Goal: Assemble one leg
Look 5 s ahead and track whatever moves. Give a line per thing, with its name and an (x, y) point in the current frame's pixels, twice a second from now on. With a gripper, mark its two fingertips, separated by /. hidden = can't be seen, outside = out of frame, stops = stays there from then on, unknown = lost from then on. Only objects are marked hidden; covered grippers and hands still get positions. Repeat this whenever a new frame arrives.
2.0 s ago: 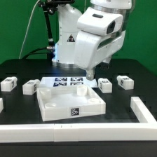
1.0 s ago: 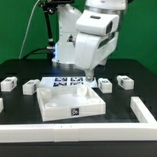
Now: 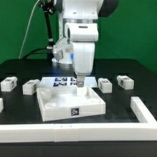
white square tabletop: (70, 102) (70, 102) (70, 102) (70, 102) (70, 102) (70, 102) (72, 103) (84, 107) (97, 110) (102, 112) (105, 112)
gripper: (80, 86)/(77, 79) (80, 86)/(76, 79) (71, 88)/(66, 80) (70, 95)/(65, 86) (69, 93)/(66, 88) (68, 91)/(68, 90) (70, 91)/(69, 91) (82, 95)/(82, 94) (97, 100)/(96, 99) (107, 101)/(106, 100) (108, 102)/(107, 101)

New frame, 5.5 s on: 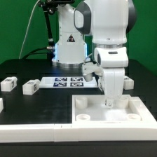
gripper: (109, 105)/(106, 98) (109, 106)/(106, 96) (115, 83)/(113, 76) (113, 82)/(115, 76) (114, 81)/(129, 76) (119, 79)/(137, 76) (120, 80)/(137, 77) (118, 81)/(135, 79) (118, 78)/(136, 77) (115, 82)/(132, 81) (117, 82)/(131, 81)

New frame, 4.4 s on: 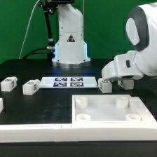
white table leg with tags: (126, 82) (125, 83) (124, 83) (124, 79) (124, 70) (126, 74) (127, 69) (124, 69) (122, 72) (123, 79) (125, 85)
gripper: (116, 81)/(133, 80) (117, 82)/(131, 81) (120, 82)/(128, 81) (120, 81)/(128, 81) (119, 69)/(127, 68) (122, 73)/(130, 72) (121, 66)/(130, 65) (117, 69)/(126, 68) (114, 70)/(123, 69) (116, 81)/(127, 79) (116, 82)/(127, 81)

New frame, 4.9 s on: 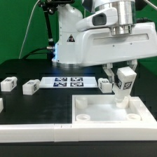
white table leg with tags: (125, 84) (128, 88) (132, 92) (134, 95) (135, 99) (135, 102) (134, 102) (133, 102) stops
gripper: (116, 82)/(127, 81) (121, 83)/(132, 81) (126, 87)/(137, 86) (128, 94)/(139, 92) (128, 95)/(139, 93) (127, 100)/(138, 99) (125, 101)/(139, 99) (120, 102)/(144, 98) (117, 98)/(142, 94) (119, 99)/(143, 94) (122, 99)/(147, 93)

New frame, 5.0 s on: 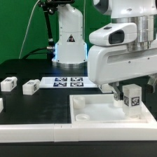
gripper: (122, 99)/(147, 93) (125, 99)/(140, 96) (127, 99)/(139, 96) (126, 98)/(139, 98) (126, 98)/(137, 100) (126, 97)/(138, 101) (120, 98)/(148, 101) (120, 100)/(150, 97) (121, 102)/(147, 96) (129, 100)/(140, 98) (127, 100)/(140, 99)

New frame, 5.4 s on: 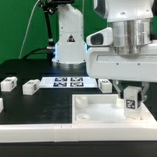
gripper: (126, 99)/(139, 100) (128, 98)/(137, 101) (126, 97)/(141, 102) (122, 98)/(151, 100) (119, 99)/(148, 96) (122, 100)/(142, 96) (126, 99)/(138, 97) (127, 97)/(140, 98) (130, 96)/(140, 100) (128, 95)/(142, 101) (122, 95)/(149, 100)

